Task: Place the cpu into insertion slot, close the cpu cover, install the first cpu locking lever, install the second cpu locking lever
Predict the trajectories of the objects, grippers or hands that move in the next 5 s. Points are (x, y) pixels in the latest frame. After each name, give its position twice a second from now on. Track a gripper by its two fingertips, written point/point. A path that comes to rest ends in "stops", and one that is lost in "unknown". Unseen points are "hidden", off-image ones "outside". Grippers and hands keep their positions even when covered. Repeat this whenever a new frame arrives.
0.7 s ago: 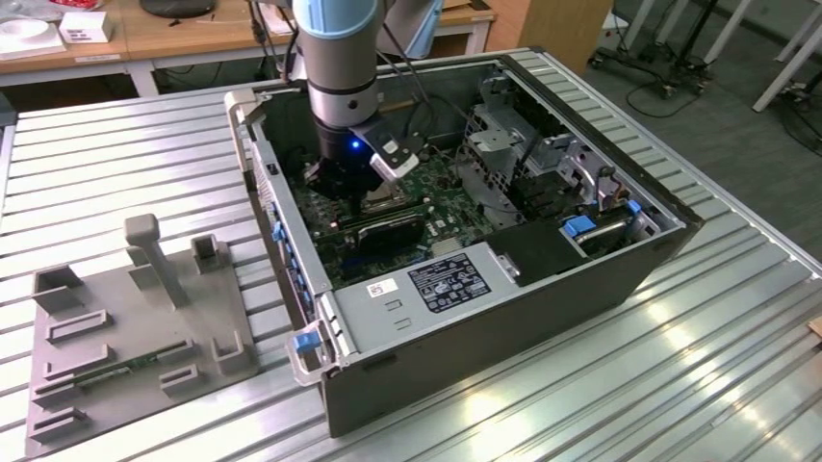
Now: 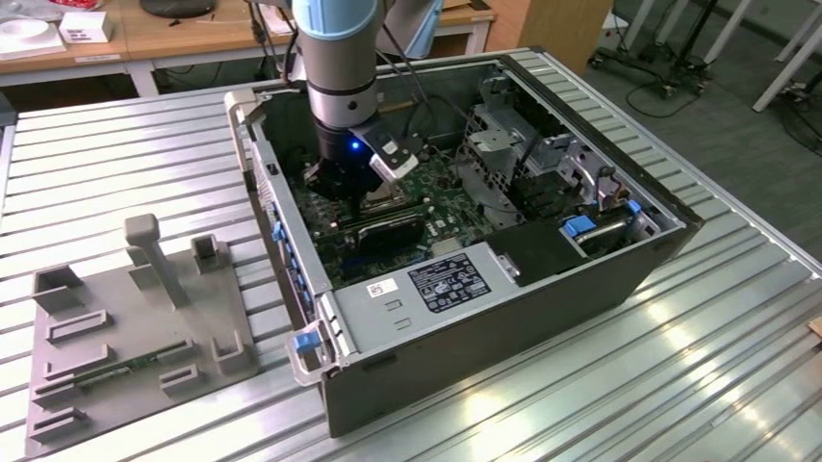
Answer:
gripper: (357, 214)/(356, 214) (357, 215)/(356, 215) (357, 215)/(357, 215) (357, 215)/(357, 216) (357, 213)/(357, 214) (357, 209)/(357, 209) (357, 205)/(357, 205) (357, 204)/(357, 204) (359, 203)/(359, 203) (366, 201)/(366, 201) (372, 199)/(371, 200)

